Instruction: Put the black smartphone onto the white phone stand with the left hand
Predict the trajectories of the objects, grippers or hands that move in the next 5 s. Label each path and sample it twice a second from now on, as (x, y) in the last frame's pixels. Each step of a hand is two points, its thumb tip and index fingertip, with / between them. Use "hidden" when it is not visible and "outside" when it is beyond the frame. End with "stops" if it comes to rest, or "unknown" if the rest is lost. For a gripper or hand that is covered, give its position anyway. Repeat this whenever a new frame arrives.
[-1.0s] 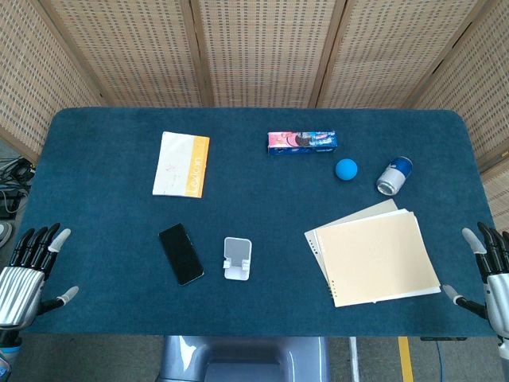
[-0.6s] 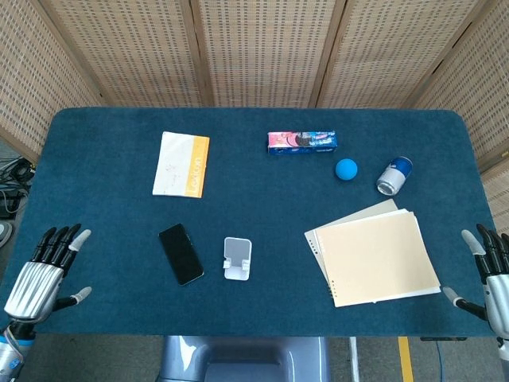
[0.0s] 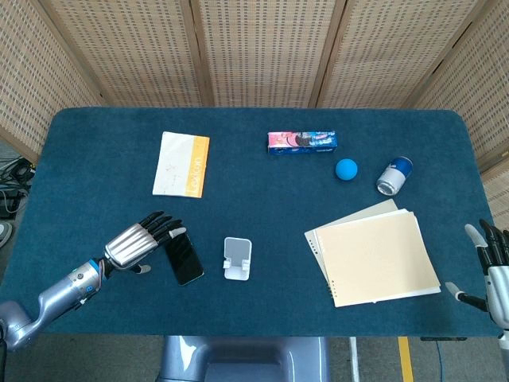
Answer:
black smartphone: (181, 254) (181, 254) (181, 254) (181, 254) (182, 255) (175, 232) (196, 213) (219, 220) (238, 232) (241, 238) (242, 242)
left robot hand: (149, 268)/(185, 230) (158, 270)/(199, 245) (165, 267)/(201, 248) (166, 268)/(200, 251) (169, 268)/(201, 250) (163, 246)/(196, 231) (184, 224)/(220, 230) (200, 221)/(241, 238) (220, 234)/(258, 251) (223, 239)/(262, 251) (224, 242)/(265, 254)
right robot hand: (447, 284)/(467, 226) (450, 282)/(471, 224) (452, 281)/(473, 224) (455, 282)/(479, 224) (454, 282)/(478, 224) (454, 283)/(477, 225) (455, 284)/(479, 226) (459, 285)/(484, 226) (464, 284)/(491, 226) stops

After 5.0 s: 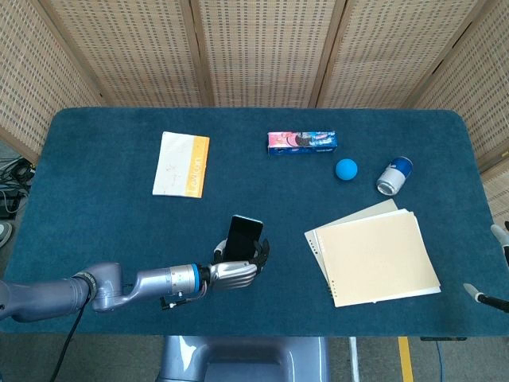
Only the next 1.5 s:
left robot hand: (224, 242)/(265, 254) (219, 245)/(273, 272) (184, 243)/(225, 240) (142, 242)/(159, 197)

